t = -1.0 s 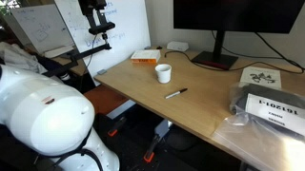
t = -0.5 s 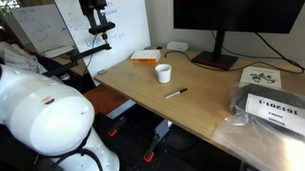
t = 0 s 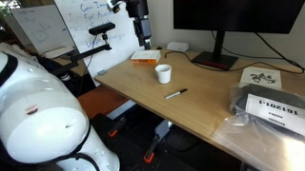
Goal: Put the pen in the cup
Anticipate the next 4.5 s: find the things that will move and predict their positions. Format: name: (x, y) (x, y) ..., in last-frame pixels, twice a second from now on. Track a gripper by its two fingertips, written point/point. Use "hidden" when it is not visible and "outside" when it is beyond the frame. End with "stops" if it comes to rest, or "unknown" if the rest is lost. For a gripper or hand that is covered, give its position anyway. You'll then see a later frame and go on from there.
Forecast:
white marker pen with black cap: (176, 94) (176, 94) (176, 94) (177, 93) (177, 92) (175, 84) (166, 60) (158, 55) (158, 62) (160, 67)
gripper: (148, 49)/(142, 45) (168, 77)/(163, 70) (170, 94)/(166, 86) (169, 99)/(167, 94) (168, 97)/(167, 96) (167, 89)/(167, 88) (155, 59)/(155, 57) (145, 51)/(145, 49) (150, 57)/(151, 55) (155, 62)/(158, 57)

